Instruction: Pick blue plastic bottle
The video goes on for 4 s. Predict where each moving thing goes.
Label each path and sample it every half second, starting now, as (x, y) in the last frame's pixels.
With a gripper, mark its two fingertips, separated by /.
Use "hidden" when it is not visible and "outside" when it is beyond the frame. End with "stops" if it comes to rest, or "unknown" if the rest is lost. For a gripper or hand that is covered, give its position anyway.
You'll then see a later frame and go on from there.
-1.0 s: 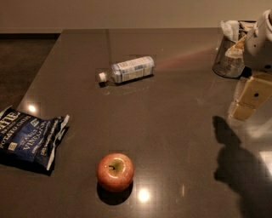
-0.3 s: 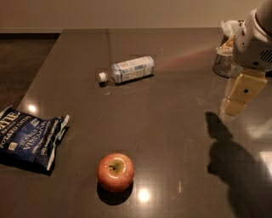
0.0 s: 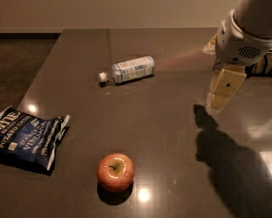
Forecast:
blue-labeled plastic bottle: (129, 70) (129, 70) (129, 70) (129, 70) (129, 71) (129, 72) (128, 73) (127, 70) (124, 63)
robot gripper: (213, 113)/(209, 102) (190, 104)/(187, 93) (171, 94)/(168, 83) (157, 88)/(155, 78) (149, 85)/(147, 75) (144, 83)/(142, 74) (139, 82)/(137, 72) (138, 79)/(137, 69) (136, 73)/(134, 63)

